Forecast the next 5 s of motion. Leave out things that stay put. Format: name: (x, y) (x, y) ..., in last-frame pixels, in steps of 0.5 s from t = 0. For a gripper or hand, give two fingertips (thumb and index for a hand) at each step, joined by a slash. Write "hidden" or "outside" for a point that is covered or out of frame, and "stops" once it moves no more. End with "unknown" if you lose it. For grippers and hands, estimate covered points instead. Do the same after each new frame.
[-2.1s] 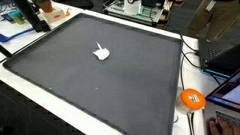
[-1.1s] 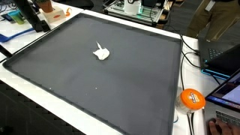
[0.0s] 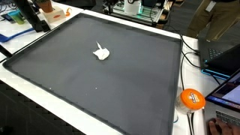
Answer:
gripper: (94, 6)/(110, 13) (94, 12)/(110, 18) (95, 24)/(112, 31) (95, 30)/(111, 38) (94, 33)/(110, 41) (92, 41)/(105, 51) (92, 44)/(102, 52) (91, 46)/(98, 55) (92, 46)/(99, 56) (93, 49)/(101, 58) (92, 48)/(100, 57)

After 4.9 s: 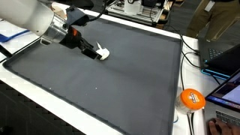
human hand: (238, 133)/(229, 122) (238, 133)/(229, 122) (238, 133)/(229, 122) (238, 133)/(229, 122) (238, 133)/(229, 122) (237, 132)/(226, 120) (237, 131)/(224, 116) (238, 131)/(232, 119) (238, 132)/(233, 119) (238, 132)/(231, 120) (238, 132)/(229, 121)
gripper: (92, 49)/(100, 57) (92, 48)/(101, 57) (93, 47)/(105, 56) (90, 48)/(104, 56) (87, 47)/(102, 55) (87, 41)/(100, 49) (94, 33)/(106, 40) (90, 36)/(101, 44) (88, 33)/(98, 39) (95, 28)/(107, 32) (86, 31)/(96, 36)

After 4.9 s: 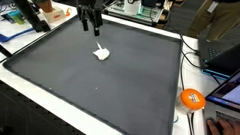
human hand: (238, 131)/(229, 121) (238, 133)/(230, 124) (238, 133)/(229, 122) (238, 132)/(229, 121) (238, 132)/(228, 120) (238, 131)/(225, 119) (237, 131)/(223, 117) stops
gripper: (86, 31)/(97, 36) (89, 32)/(99, 36) (91, 33)/(102, 37) (91, 32)/(104, 36) (88, 32)/(100, 36) (97, 33)/(109, 37) (104, 34)/(116, 37) (100, 35)/(113, 38) (99, 35)/(113, 38) (100, 37)/(115, 41) (101, 37)/(115, 40)

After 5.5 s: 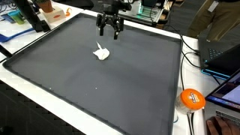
human hand: (237, 131)/(223, 117) (237, 131)/(223, 118) (237, 131)/(224, 119) (238, 133)/(227, 123) (238, 132)/(227, 119) (238, 133)/(229, 123) (238, 133)/(230, 127) (238, 133)/(230, 128) (238, 133)/(228, 125) stops
gripper: (102, 36)/(116, 40) (102, 27)/(116, 31) (101, 23)/(117, 27) (96, 27)/(110, 33) (96, 33)/(105, 40) (98, 39)/(105, 47) (99, 45)/(105, 52) (99, 47)/(105, 54) (100, 51)/(104, 54) (100, 51)/(102, 53) (96, 41)/(103, 48)

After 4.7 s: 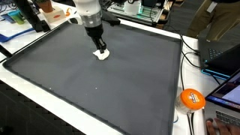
human hand: (238, 133)/(228, 124) (238, 133)/(228, 124) (238, 133)/(228, 122) (238, 132)/(226, 120) (238, 132)/(226, 120) (237, 132)/(224, 120) (238, 132)/(226, 121) (238, 133)/(227, 124) (238, 133)/(229, 124) (237, 131)/(229, 116) (238, 131)/(230, 117)
gripper: (99, 49)/(102, 53) (96, 34)/(107, 42) (101, 24)/(114, 31) (102, 23)/(115, 30) (101, 22)/(115, 31) (97, 33)/(111, 43) (97, 33)/(111, 43) (93, 37)/(106, 46) (90, 41)/(103, 49) (92, 38)/(106, 46) (94, 41)/(107, 49)

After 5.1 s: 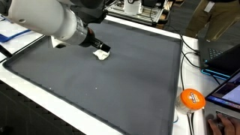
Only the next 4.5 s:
human hand: (238, 131)/(231, 118) (238, 131)/(228, 118) (238, 131)/(228, 118) (238, 131)/(228, 117) (238, 130)/(227, 116) (238, 130)/(227, 116) (238, 130)/(227, 116) (238, 130)/(227, 117) (238, 131)/(227, 118) (238, 133)/(232, 124)
gripper: (94, 42)/(107, 50) (91, 46)/(104, 53) (90, 48)/(103, 55) (90, 49)/(103, 57) (90, 51)/(103, 59) (91, 52)/(104, 60) (90, 50)/(103, 58) (86, 49)/(99, 57) (90, 38)/(103, 47) (91, 34)/(104, 42)

